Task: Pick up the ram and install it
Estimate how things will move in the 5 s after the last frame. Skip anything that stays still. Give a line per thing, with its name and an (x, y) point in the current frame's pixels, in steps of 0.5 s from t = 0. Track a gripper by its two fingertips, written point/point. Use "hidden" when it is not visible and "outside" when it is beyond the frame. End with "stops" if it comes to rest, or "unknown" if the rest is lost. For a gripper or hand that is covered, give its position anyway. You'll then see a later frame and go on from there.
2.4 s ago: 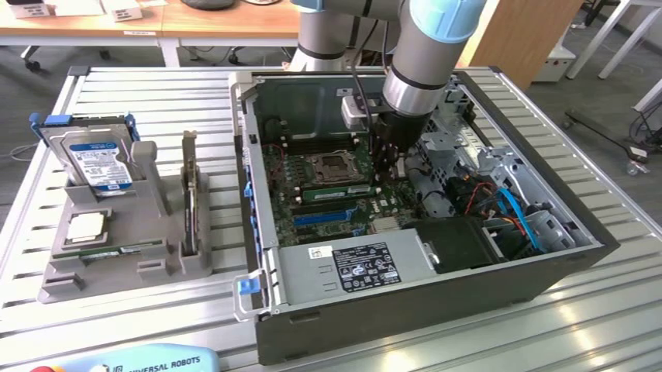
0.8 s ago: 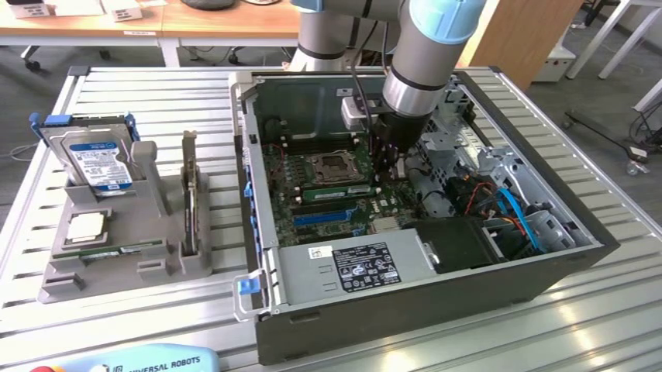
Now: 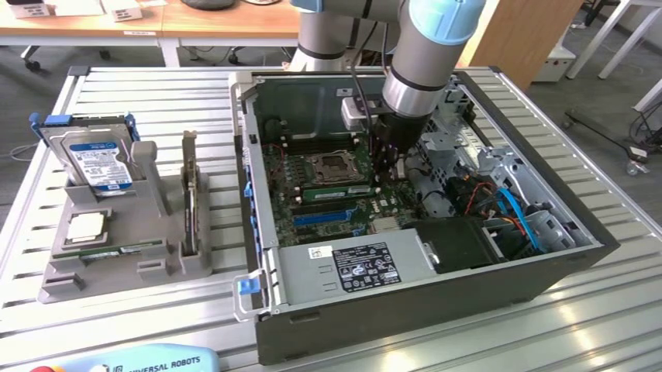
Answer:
gripper: (374, 184)/(374, 184) (374, 184)/(374, 184) (374, 184)/(374, 184) (374, 184)/(374, 184) (376, 180)/(376, 180) (377, 176)/(377, 176) (378, 174)/(378, 174) (377, 174)/(377, 174) (371, 175)/(371, 175) (361, 176)/(361, 176) (352, 177)/(352, 177)

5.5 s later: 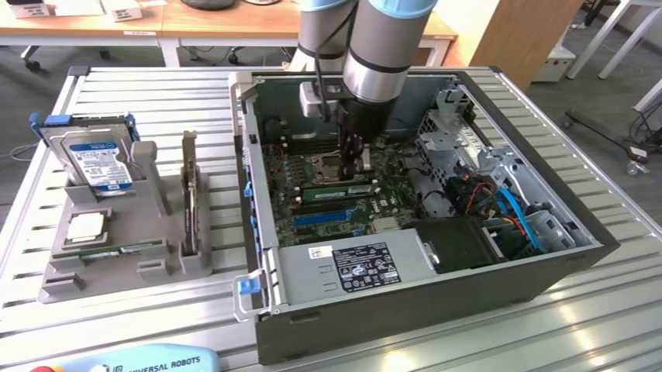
gripper: (344, 178)/(344, 178) (338, 178)/(338, 178) (332, 179)/(332, 179) (329, 179)/(329, 179) stops

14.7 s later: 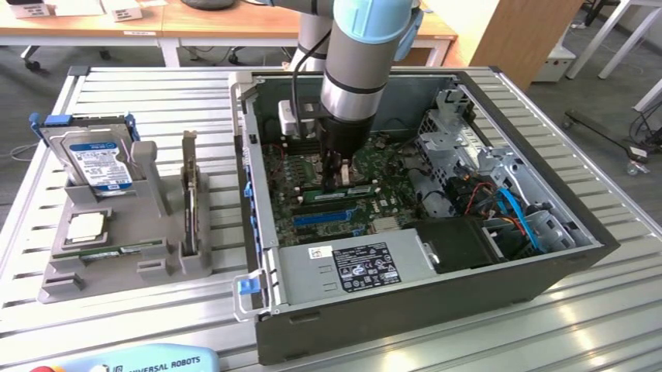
gripper: (327, 190)/(327, 190) (327, 190)/(327, 190) (327, 190)/(327, 190) (327, 190)/(327, 191) (327, 190)/(327, 191) (327, 190)/(327, 191) (327, 191)/(327, 191) (328, 189)/(328, 189) (328, 184)/(328, 185) (329, 180)/(329, 180) (330, 176)/(330, 177)

